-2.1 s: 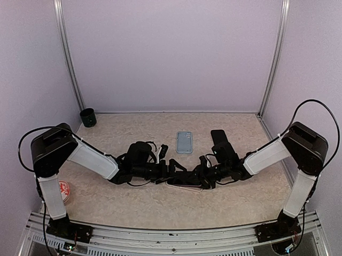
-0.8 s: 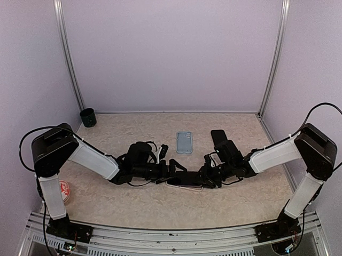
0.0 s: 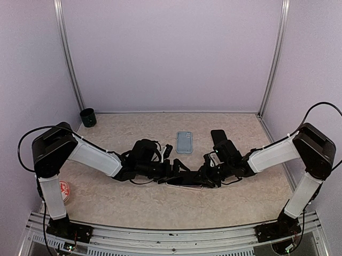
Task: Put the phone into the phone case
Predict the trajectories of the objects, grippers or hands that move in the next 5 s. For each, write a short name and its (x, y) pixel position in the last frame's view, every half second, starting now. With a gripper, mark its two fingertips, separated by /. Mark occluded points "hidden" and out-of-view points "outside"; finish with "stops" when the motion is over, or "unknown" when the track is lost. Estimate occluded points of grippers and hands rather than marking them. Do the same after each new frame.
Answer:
robot's right gripper: (192, 180)/(196, 183) (191, 180)/(195, 183) (189, 179)/(195, 183) (190, 178)/(199, 182) (191, 176)/(201, 181) (193, 176)/(203, 181) (194, 175)/(201, 179) (197, 180)/(197, 180) (198, 181)/(198, 181) (197, 181)/(197, 181) (202, 182)/(203, 182)

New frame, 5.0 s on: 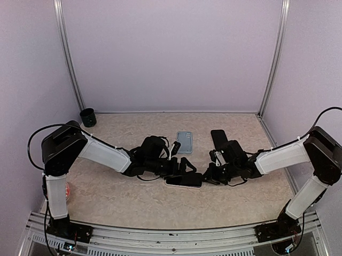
black phone: (184, 179) (184, 179) (184, 179) (184, 179) (185, 179) (183, 178) (183, 178) (182, 175) (182, 173) (182, 171) (184, 170)
pale pink phone case: (184, 180) (184, 180) (184, 180) (184, 180) (184, 180) (182, 179) (182, 179) (182, 177) (182, 175) (182, 173) (184, 172)
robot's left gripper: (180, 175)/(195, 172) (180, 175)/(195, 171) (173, 173)/(189, 170) (166, 170)/(183, 168) (160, 176)/(177, 174) (165, 177)/(181, 175) stops
robot's right gripper: (202, 180)/(203, 180) (198, 177)/(198, 177) (203, 173)/(209, 174) (204, 185)/(211, 187) (197, 182)/(204, 185) (195, 182)/(200, 184) (195, 179)/(199, 182) (193, 174)/(198, 177) (190, 168)/(194, 171) (190, 166)/(194, 169) (194, 168)/(194, 169)

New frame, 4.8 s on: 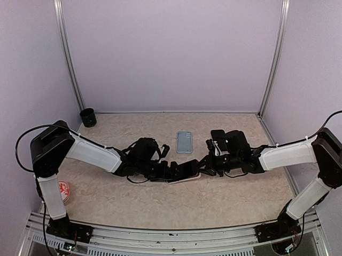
black phone: (183, 171) (185, 170) (186, 171) (186, 174) (187, 174) (187, 177) (186, 180) (185, 179) (185, 179) (183, 182) (183, 186)
pale pink phone case: (183, 173) (185, 172) (187, 172) (187, 175) (188, 174) (187, 176) (186, 179) (185, 178) (185, 178) (183, 181) (183, 185)
robot's left gripper: (167, 177)/(183, 175) (154, 172)/(171, 177) (167, 166)/(176, 183) (170, 175)/(176, 193) (166, 163)/(172, 178) (173, 170)/(171, 187) (178, 174)/(175, 183) (178, 180)/(178, 182) (177, 179)/(176, 181) (176, 180)/(176, 182) (175, 185)/(174, 188)
robot's right gripper: (194, 169)/(194, 169) (194, 166)/(195, 166) (196, 164)/(197, 165) (197, 168)/(197, 169) (198, 174)/(199, 173) (202, 173)/(202, 172) (201, 178)/(201, 177) (201, 177)/(201, 176) (204, 169)/(206, 163) (203, 174)/(207, 163) (201, 182)/(202, 173)

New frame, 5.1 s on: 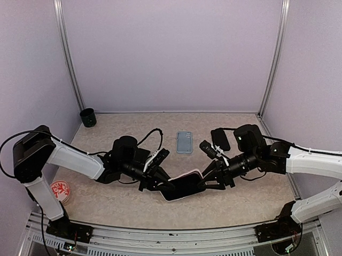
black phone: (183, 186) (183, 187) (183, 183) (184, 180) (185, 179) (184, 179) (185, 180) (186, 182) (186, 185) stops
robot's left gripper: (175, 186)/(174, 188) (175, 186)/(174, 188) (177, 181)/(177, 183) (178, 179)/(178, 180) (178, 180)/(177, 182) (178, 179)/(177, 181) (178, 177)/(178, 179) (178, 181)/(178, 183) (179, 184)/(178, 186) (182, 176)/(180, 186) (184, 178)/(184, 179)
robot's right gripper: (199, 185)/(199, 179) (199, 184)/(199, 183) (200, 176)/(200, 174) (201, 171)/(207, 164) (208, 182)/(212, 173) (202, 183)/(203, 182) (202, 179)/(204, 178) (200, 174)/(204, 167) (195, 178)/(196, 177) stops

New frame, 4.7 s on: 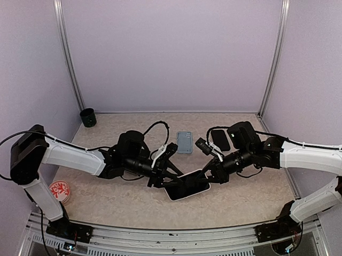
black phone: (187, 185) (189, 187) (192, 177) (202, 165) (212, 156) (219, 150) (215, 148) (210, 149) (206, 151) (204, 152) (203, 153)
pale pink phone case: (187, 185) (189, 187) (192, 177) (202, 166) (212, 156) (219, 150) (215, 148) (210, 149) (206, 151) (204, 153) (203, 153)
robot's left gripper: (183, 176)/(182, 183) (185, 178)/(185, 180) (177, 160)/(184, 179) (157, 144)/(171, 155) (150, 146)/(165, 153) (149, 147)/(164, 154) (148, 148)/(163, 155) (146, 150)/(160, 157) stops
robot's right gripper: (196, 178)/(197, 178) (198, 179)/(199, 179) (200, 171)/(201, 171) (211, 159)/(212, 159) (220, 153)/(222, 154) (225, 148)/(227, 149) (219, 146)/(220, 147) (211, 145)/(212, 146) (208, 151)/(210, 152) (206, 159)/(208, 159) (205, 159)/(207, 160)

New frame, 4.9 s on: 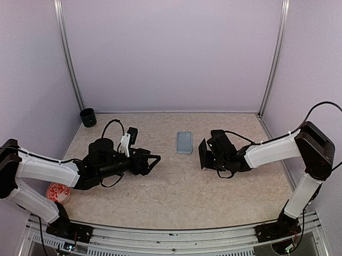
black phone: (203, 154) (201, 149) (190, 140) (191, 140) (193, 141) (195, 142) stops
pale pink phone case: (204, 154) (201, 149) (191, 140) (192, 140) (193, 141) (195, 142) stops
light blue phone case: (184, 142) (184, 142) (177, 140) stops
robot's right gripper: (205, 160)/(207, 160) (204, 155)/(205, 155) (193, 145)/(194, 146) (193, 144)/(194, 144) (196, 145)/(197, 146) (196, 146)/(200, 147) (199, 148)/(206, 150) (201, 146)/(211, 149) (195, 150)/(205, 152) (193, 155)/(203, 158) (193, 152)/(202, 154)

